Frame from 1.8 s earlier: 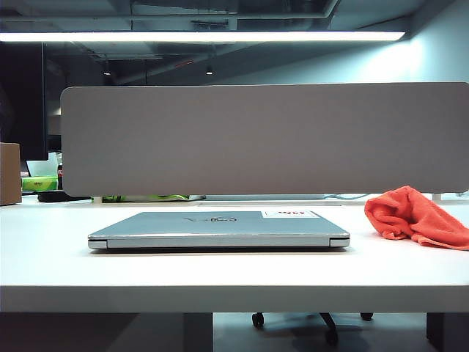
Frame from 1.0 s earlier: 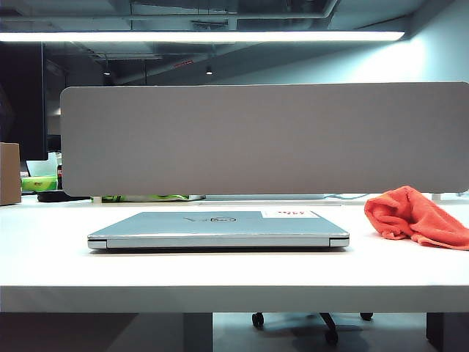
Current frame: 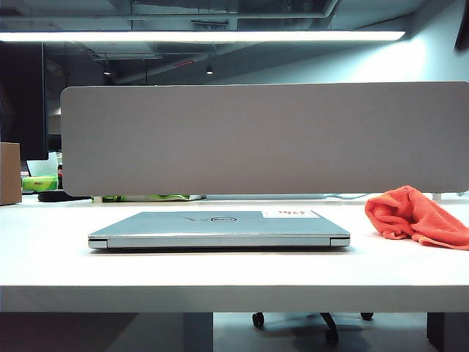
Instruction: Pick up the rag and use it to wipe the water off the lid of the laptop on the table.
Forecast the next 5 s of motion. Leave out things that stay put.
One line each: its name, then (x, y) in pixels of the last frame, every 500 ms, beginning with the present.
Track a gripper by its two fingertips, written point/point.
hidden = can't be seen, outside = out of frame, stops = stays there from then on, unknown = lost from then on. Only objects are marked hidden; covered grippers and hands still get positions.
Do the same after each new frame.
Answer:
orange-red rag: (413, 219) (413, 219) (414, 220) (414, 221) (398, 211) (273, 147) (171, 163) (165, 203) (218, 198) (290, 171) (283, 175)
robot's right gripper: (459, 47)/(461, 47) (388, 147)/(425, 142) (391, 212)/(428, 208) (399, 210)/(437, 206) (409, 205)/(411, 205) (277, 91)/(279, 92) (173, 131)/(176, 132) (176, 184)/(178, 184) (248, 190)/(250, 189) (303, 121)/(306, 120) (282, 142)/(284, 141)

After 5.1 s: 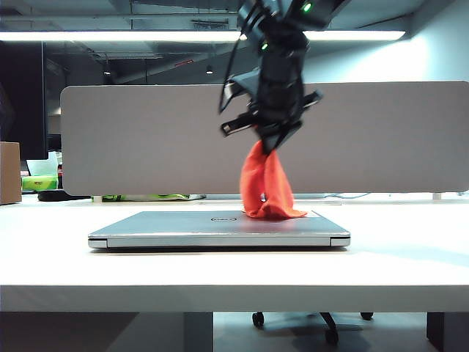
orange-red rag: (268, 186) (201, 194) (200, 203) (214, 205) (235, 207) (296, 213) (369, 215) (405, 217) stops
robot's right gripper: (267, 153)/(269, 152) (188, 164)/(190, 163) (188, 191)/(190, 190) (212, 205)/(214, 204) (233, 213)/(235, 212) (290, 221)/(292, 219) (398, 233)/(399, 231) (417, 163)/(445, 144) (422, 90)/(440, 82) outside outside

